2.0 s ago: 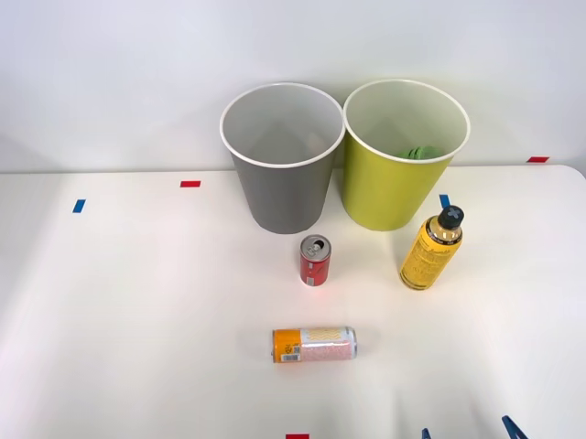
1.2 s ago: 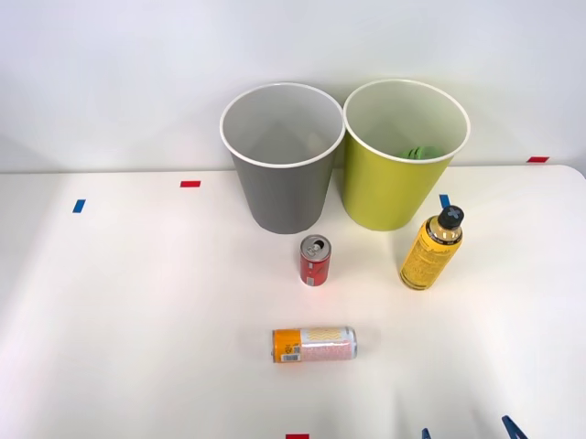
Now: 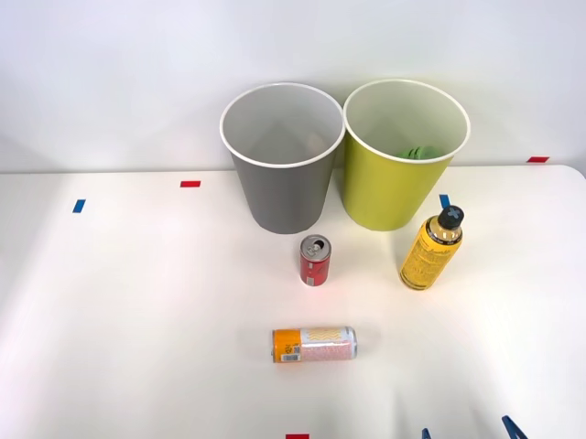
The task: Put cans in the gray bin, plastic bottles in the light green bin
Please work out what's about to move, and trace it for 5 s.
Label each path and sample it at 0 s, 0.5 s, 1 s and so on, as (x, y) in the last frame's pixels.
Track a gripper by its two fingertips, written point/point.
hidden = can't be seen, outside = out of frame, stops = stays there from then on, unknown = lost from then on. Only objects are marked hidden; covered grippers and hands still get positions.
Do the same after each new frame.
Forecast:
yellow plastic bottle with black cap: (432, 250) (432, 250) (432, 250) (432, 250) (432, 250) (432, 250) (435, 249) (439, 245) (438, 232) (437, 219) (437, 155)
robot's right gripper: (429, 434)/(504, 422) (429, 434)/(503, 422) (428, 401)/(503, 391) (410, 325)/(477, 315) (411, 268)/(474, 261) (411, 239)/(471, 234) (408, 229)/(468, 225) (426, 228)/(447, 227) (429, 234)/(442, 233) (424, 203)/(438, 201) (420, 134)/(436, 134)

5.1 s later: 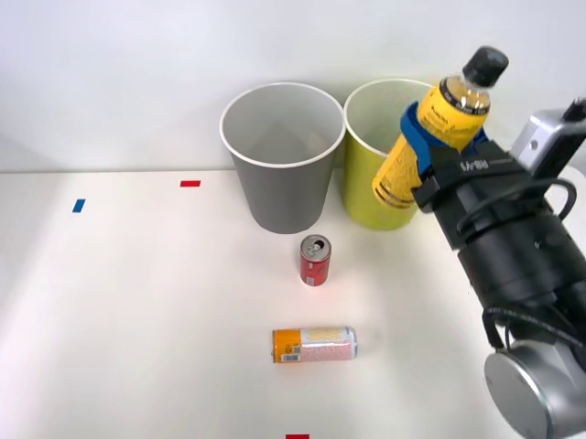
yellow plastic bottle with black cap: (438, 131) (439, 67) (424, 50) (409, 84) (408, 127) (411, 133) stops
robot's right gripper: (422, 101)/(437, 100) (432, 29)/(447, 30) (413, 15)/(427, 16) (399, 16)/(435, 16) (384, 22)/(449, 21) (385, 50)/(455, 45) (396, 133)/(473, 121) (413, 211)/(487, 202) (431, 254)/(504, 254) (440, 271)/(512, 276) (436, 313)/(509, 313)

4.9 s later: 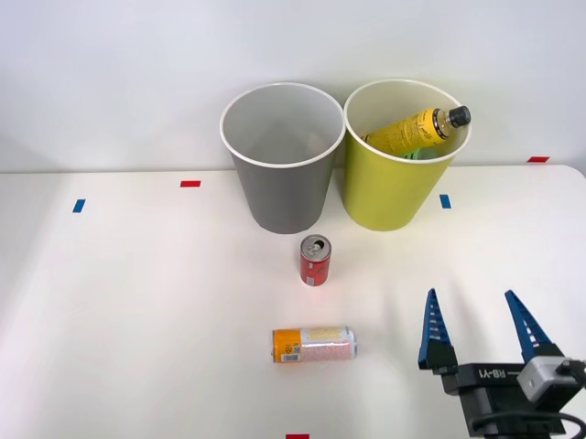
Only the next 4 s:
robot's right gripper: (435, 296)/(507, 298) (444, 356)/(524, 354) (429, 407)/(512, 406) (429, 419)/(512, 418) stops

